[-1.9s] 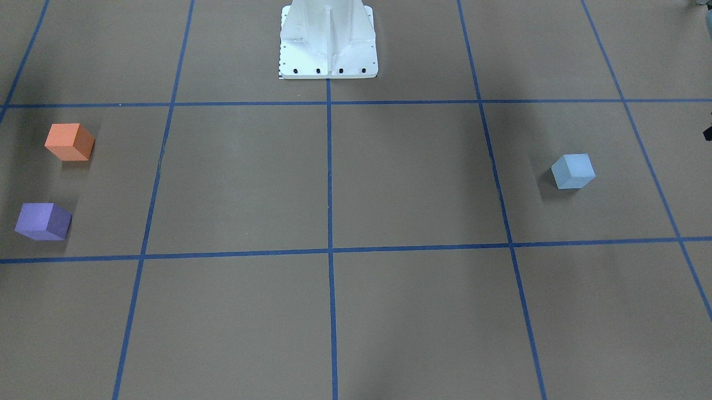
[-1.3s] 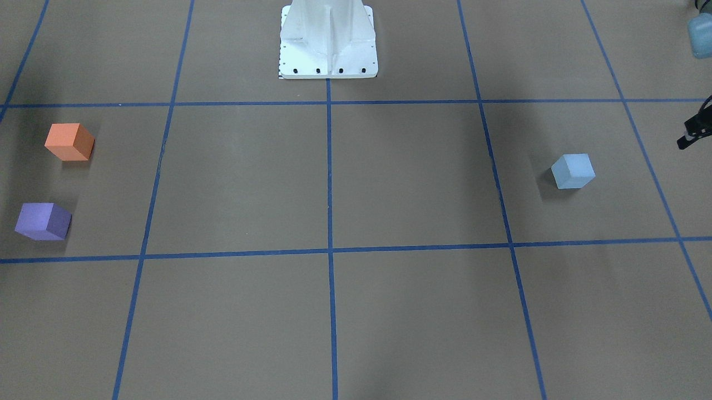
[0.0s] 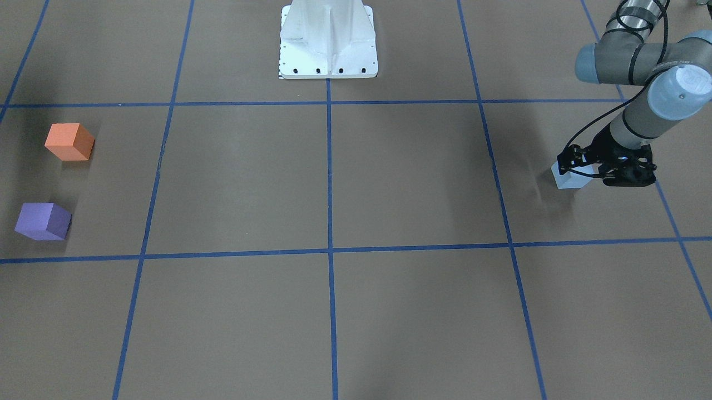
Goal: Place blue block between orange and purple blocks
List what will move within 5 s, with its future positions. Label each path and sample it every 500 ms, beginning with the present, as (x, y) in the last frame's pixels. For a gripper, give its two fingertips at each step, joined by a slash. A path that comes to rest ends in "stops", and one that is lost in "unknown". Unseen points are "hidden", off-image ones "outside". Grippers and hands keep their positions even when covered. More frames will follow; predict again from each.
light blue block: (573, 171) (517, 174) (461, 178) (388, 177) (276, 168) (252, 163) (248, 171) stops
robot's left gripper: (600, 173)/(563, 172) (591, 172)/(561, 172) (532, 176)/(511, 175) (384, 180)/(361, 180) (287, 168)/(264, 167) (267, 158)/(233, 156) (283, 160)/(240, 161) (360, 148)/(316, 149) (463, 139)/(418, 135) stops
robot's right gripper: outside outside outside outside outside (5, 161)/outside (25, 169)/outside (130, 175)/(90, 185) (236, 154)/(199, 158) (260, 154)/(221, 155) (261, 166)/(222, 171)

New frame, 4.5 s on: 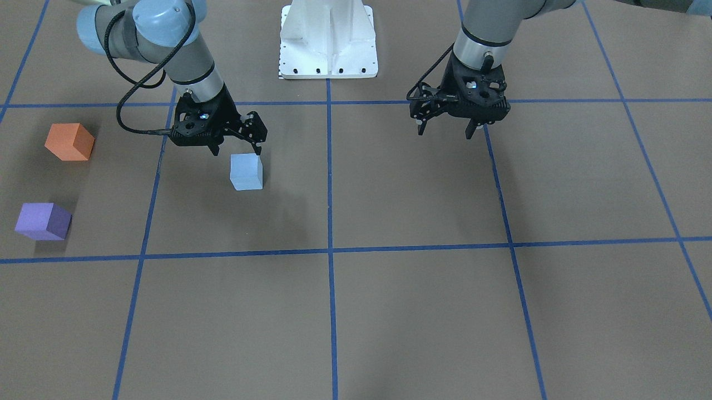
light blue block: (247, 172) (247, 172) (247, 172) (228, 171) (166, 168) (117, 167) (86, 169) (56, 172) (42, 174) (50, 176) (57, 178)
robot's right gripper: (259, 153)/(220, 153) (261, 165)/(221, 170) (263, 170)/(225, 175) (264, 176)/(237, 180) (224, 172)/(199, 177) (109, 165)/(82, 168) (61, 164)/(36, 165) (51, 172)/(27, 172) (57, 185)/(32, 185) (64, 186)/(39, 186) (72, 184)/(48, 184)

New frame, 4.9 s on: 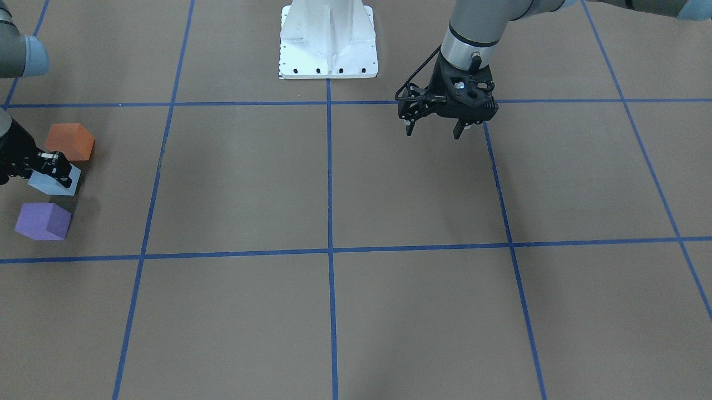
robot's left gripper: (454, 138)/(410, 134) (447, 135)/(404, 131) (446, 134)/(403, 131) (447, 133)/(404, 129) (510, 142)/(464, 136) (686, 137)/(637, 130) outside stops
robot's right gripper: (69, 185)/(45, 184) (78, 185)/(54, 185) (84, 183)/(47, 184) (53, 165)/(12, 166) outside outside outside stops

